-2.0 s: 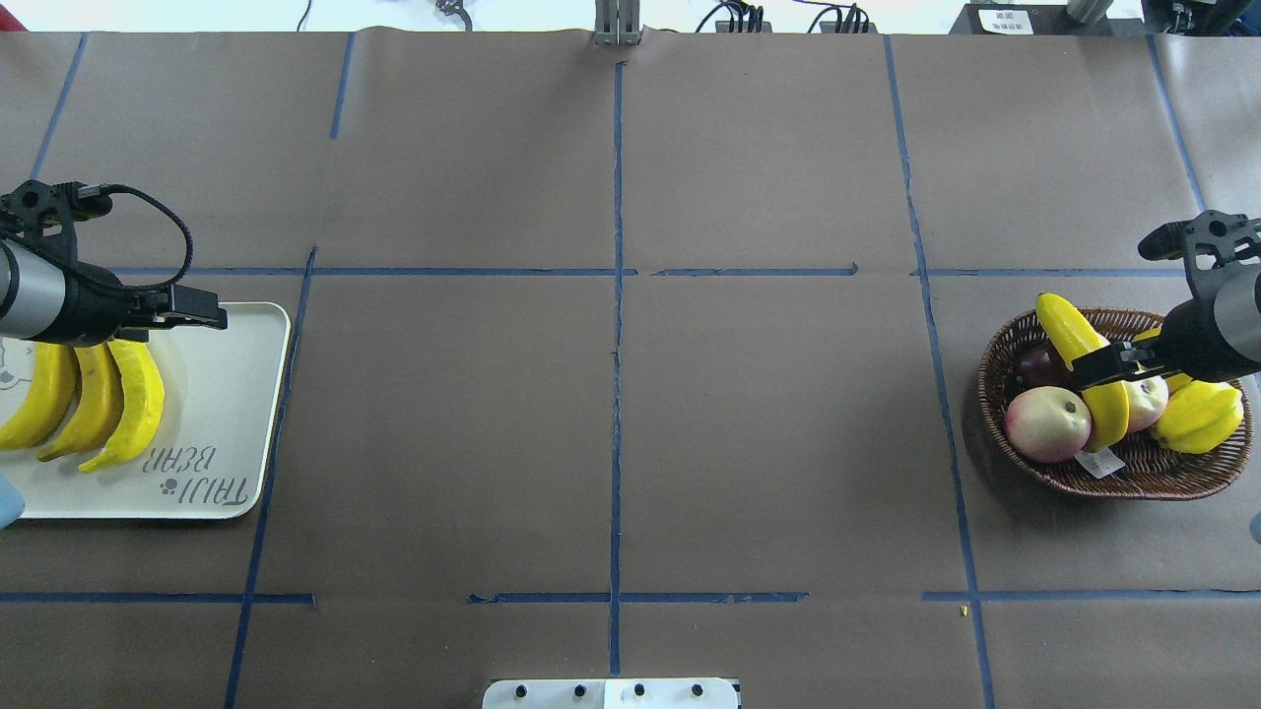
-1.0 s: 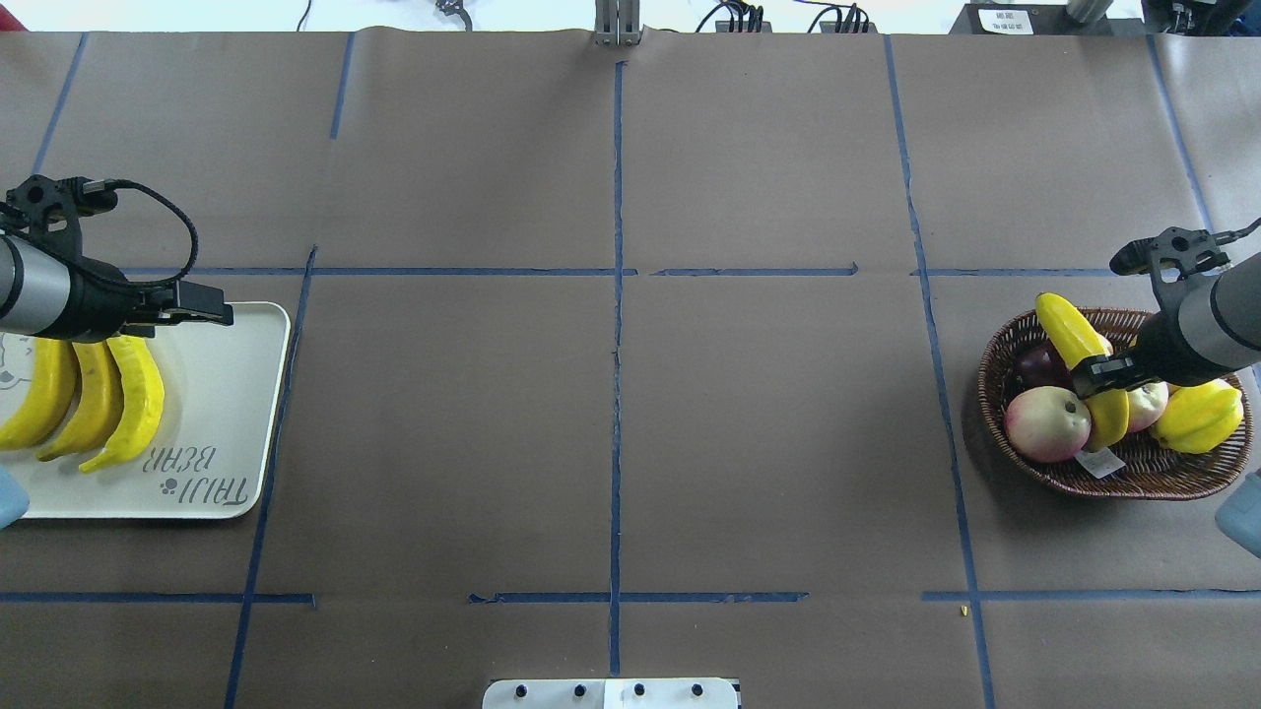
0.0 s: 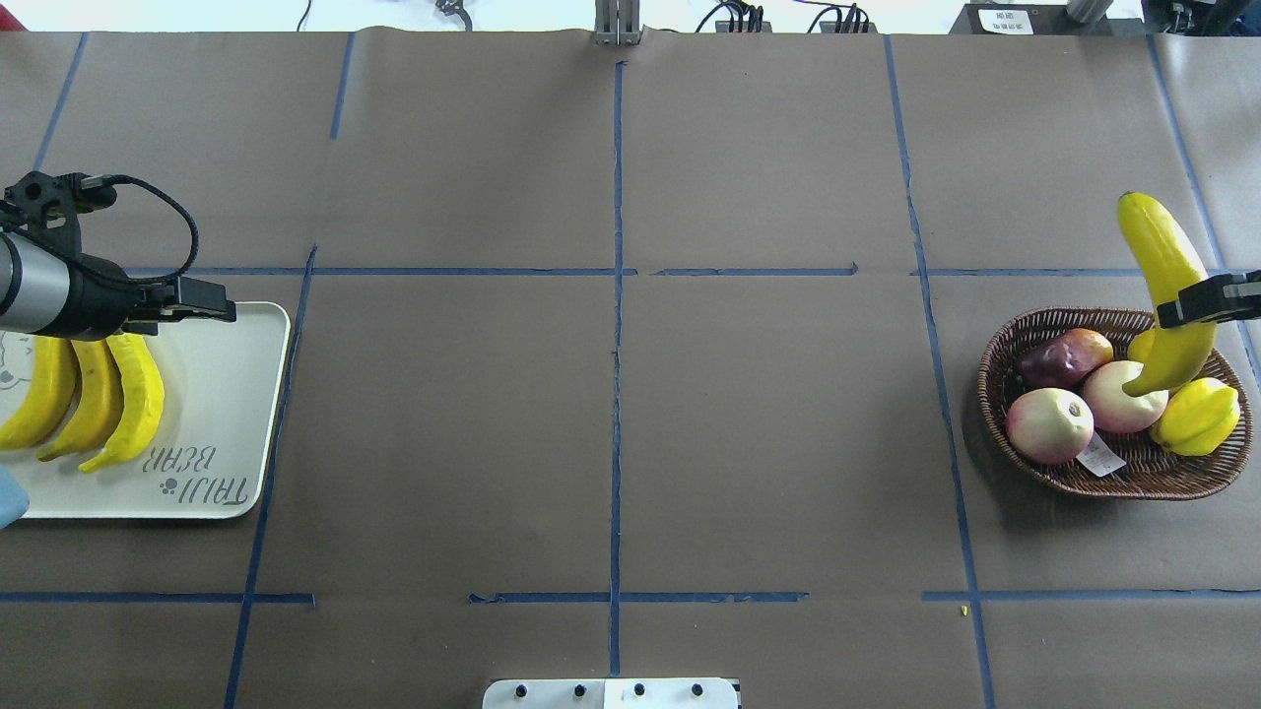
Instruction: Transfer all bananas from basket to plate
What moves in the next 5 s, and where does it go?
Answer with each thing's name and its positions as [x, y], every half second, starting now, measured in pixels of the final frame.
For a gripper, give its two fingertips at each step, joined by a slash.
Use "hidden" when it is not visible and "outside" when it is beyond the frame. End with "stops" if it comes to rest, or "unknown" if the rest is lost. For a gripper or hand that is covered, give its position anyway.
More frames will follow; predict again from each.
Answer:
yellow banana: [1172, 291] [977, 289] [782, 286] [717, 333] [652, 380] [649, 383] [648, 385] [648, 386] [638, 381] [539, 366] [349, 354]
robot's left gripper: [157, 325]/[231, 313] [228, 311]/[297, 290] [362, 285]/[422, 241] [512, 316]/[571, 264] [566, 341]/[629, 291] [586, 338]/[649, 289] [618, 350]/[683, 304] [646, 345]/[682, 321] [650, 334]/[674, 317] [584, 305]/[607, 288] [367, 304]/[391, 293]
robot's right gripper: [1157, 316]/[1189, 314] [974, 261]/[1004, 267] [766, 301]/[791, 315] [668, 375]/[693, 387] [639, 399]/[666, 409] [636, 402]/[662, 410] [635, 402]/[661, 410] [636, 402]/[663, 409] [628, 394]/[682, 410] [639, 388]/[706, 409] [751, 318]/[817, 348]

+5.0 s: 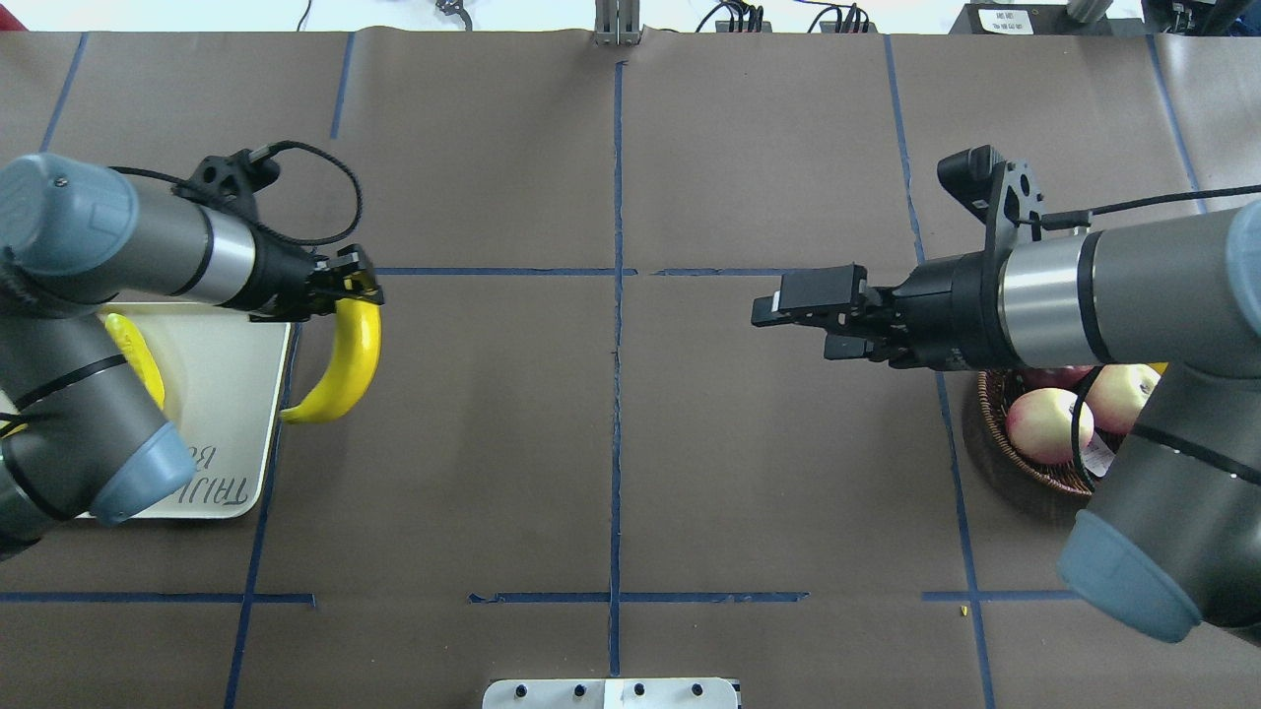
yellow banana: [349, 354] [197, 397] [209, 402] stops
robot's left gripper: [367, 304]/[391, 293] [203, 353]/[230, 347] [169, 358]/[223, 347] [133, 325]/[207, 311] outside/[14, 257] outside outside outside outside outside outside
robot's right gripper: [751, 318]/[817, 348] [848, 271]/[924, 289] [942, 259]/[1023, 258] [1086, 243]/[1169, 224] outside outside outside outside outside outside outside

